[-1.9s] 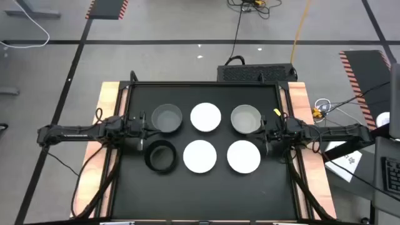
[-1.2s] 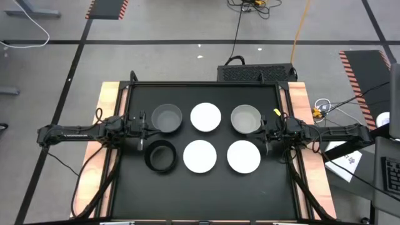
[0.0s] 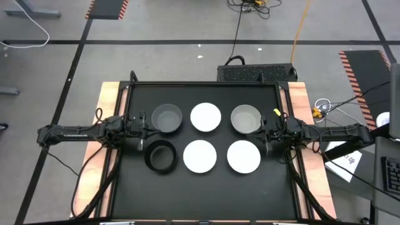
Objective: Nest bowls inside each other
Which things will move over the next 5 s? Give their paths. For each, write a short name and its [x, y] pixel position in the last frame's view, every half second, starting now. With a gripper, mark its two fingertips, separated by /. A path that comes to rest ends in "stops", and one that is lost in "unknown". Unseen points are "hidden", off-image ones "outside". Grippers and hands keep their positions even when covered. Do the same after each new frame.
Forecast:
left gripper: [161, 131]/[161, 132] [161, 131]/[161, 132] [161, 131]/[161, 132] [161, 131]/[161, 132] [161, 131]/[161, 132] [161, 131]/[161, 132] [161, 131]/[161, 132] [161, 131]/[161, 132] [158, 128]/[158, 129] [155, 125]/[155, 127] [154, 123]/[153, 125]
right gripper: [246, 134]/[246, 136] [246, 134]/[246, 136] [246, 134]/[246, 136] [246, 134]/[246, 136] [246, 134]/[246, 136] [246, 134]/[246, 136] [246, 134]/[246, 136] [246, 134]/[246, 136] [248, 131]/[248, 133] [250, 128]/[250, 129] [254, 121]/[253, 124]

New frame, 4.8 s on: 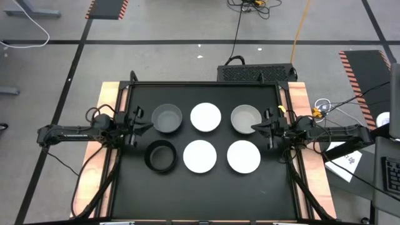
right gripper: [251, 126]/[251, 128] [258, 113]/[257, 119] [265, 101]/[262, 111] [262, 102]/[262, 113] [260, 103]/[261, 115] [256, 109]/[261, 118] [253, 114]/[261, 118] [252, 115]/[260, 118] [252, 116]/[260, 117] [252, 117]/[259, 116] [251, 117]/[257, 116]

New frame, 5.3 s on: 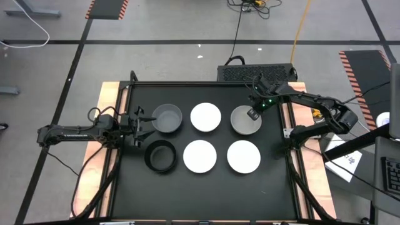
light gray bowl: [246, 120] [239, 115] [246, 116] [249, 126] [241, 128] [229, 124] [219, 118] [211, 112] [212, 112] [219, 116] [222, 117]
white bowl: [206, 117] [206, 117] [206, 117] [206, 117] [206, 117] [206, 117] [206, 117] [206, 117] [209, 117] [217, 119] [221, 119]
right gripper: [252, 117]/[255, 116] [246, 104]/[245, 103] [253, 103]/[252, 101] [254, 111]/[253, 110] [244, 114]/[244, 113] [232, 110]/[231, 109] [222, 105]/[221, 103] [214, 102]/[213, 100] [217, 106]/[218, 104] [224, 110]/[225, 108] [227, 112]/[228, 110]

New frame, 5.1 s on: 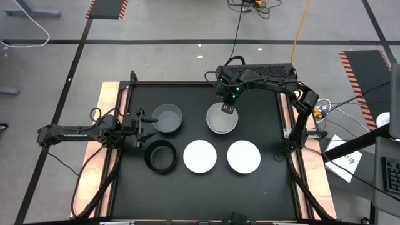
left gripper: [158, 120]/[157, 132] [159, 120]/[158, 133] [159, 120]/[158, 132] [158, 120]/[157, 132] [158, 120]/[157, 132] [158, 120]/[157, 132] [158, 120]/[157, 132] [158, 119]/[157, 132] [158, 118]/[157, 130] [155, 111]/[156, 123] [150, 97]/[153, 107]
right gripper: [227, 112]/[228, 110] [226, 112]/[228, 109] [225, 110]/[229, 107] [222, 104]/[231, 108] [222, 99]/[234, 109] [228, 109]/[232, 112] [244, 115]/[245, 116] [252, 118]/[252, 119] [252, 121]/[252, 122] stops

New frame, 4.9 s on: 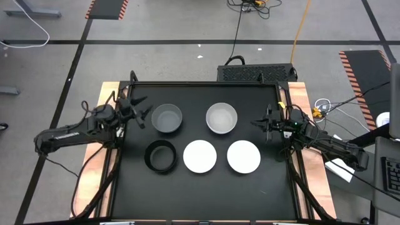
left gripper: [148, 96]/[152, 106] [158, 99]/[156, 111] [165, 102]/[157, 114] [165, 104]/[157, 113] [152, 110]/[159, 116] [154, 113]/[160, 118] [155, 114]/[158, 118] [157, 114]/[160, 117] [166, 104]/[166, 106] [167, 98]/[166, 101] [160, 106]/[159, 108]

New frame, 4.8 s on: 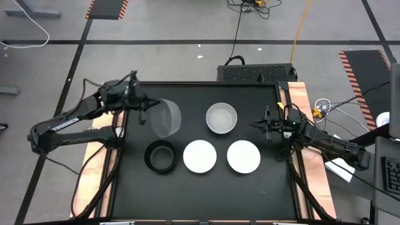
light gray bowl: [222, 118] [222, 118] [222, 118] [222, 118] [222, 118] [222, 118] [219, 118] [217, 118] [212, 119] stops
white bowl: [221, 119] [221, 119] [221, 119] [221, 119] [221, 119] [221, 119] [219, 119] [216, 119] [212, 119] stops
dark gray bowl: [166, 118] [165, 130] [175, 133] [194, 125] [208, 116] [218, 111] [217, 112] [216, 114] [212, 116] [210, 118] [210, 119]
left gripper: [161, 101]/[160, 103] [159, 113]/[158, 115] [169, 116]/[169, 118] [191, 108]/[190, 109] [207, 100]/[205, 102] [217, 96]/[215, 99] [213, 101]/[213, 103] [209, 105]/[210, 107] [206, 109]/[208, 112] [206, 112]/[207, 115] [207, 113]/[208, 117]

